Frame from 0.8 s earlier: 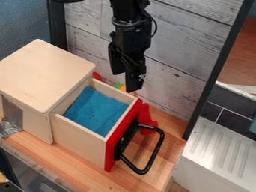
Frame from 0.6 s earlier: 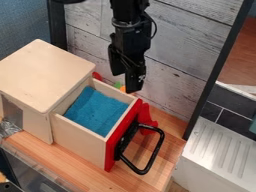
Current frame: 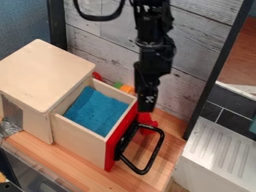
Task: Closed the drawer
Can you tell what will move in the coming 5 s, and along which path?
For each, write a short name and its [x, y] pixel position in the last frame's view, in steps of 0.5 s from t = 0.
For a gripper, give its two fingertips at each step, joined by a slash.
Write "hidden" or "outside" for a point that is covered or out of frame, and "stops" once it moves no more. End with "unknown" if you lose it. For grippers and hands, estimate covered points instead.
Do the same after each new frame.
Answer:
wooden drawer with red front and black handle: [106, 124] [106, 124] [106, 124] [106, 124] [102, 121] [91, 115] [77, 108] [63, 102] [53, 97] stops
black robot gripper: [146, 111]/[139, 93] [157, 148]/[150, 142] [167, 168]/[160, 165] [175, 177]/[168, 174] [166, 170]/[160, 166] [149, 166]/[145, 162] [132, 162]/[130, 158] [121, 152]/[119, 148] [112, 144]/[112, 140] [125, 142]/[124, 137] [132, 140]/[131, 136]

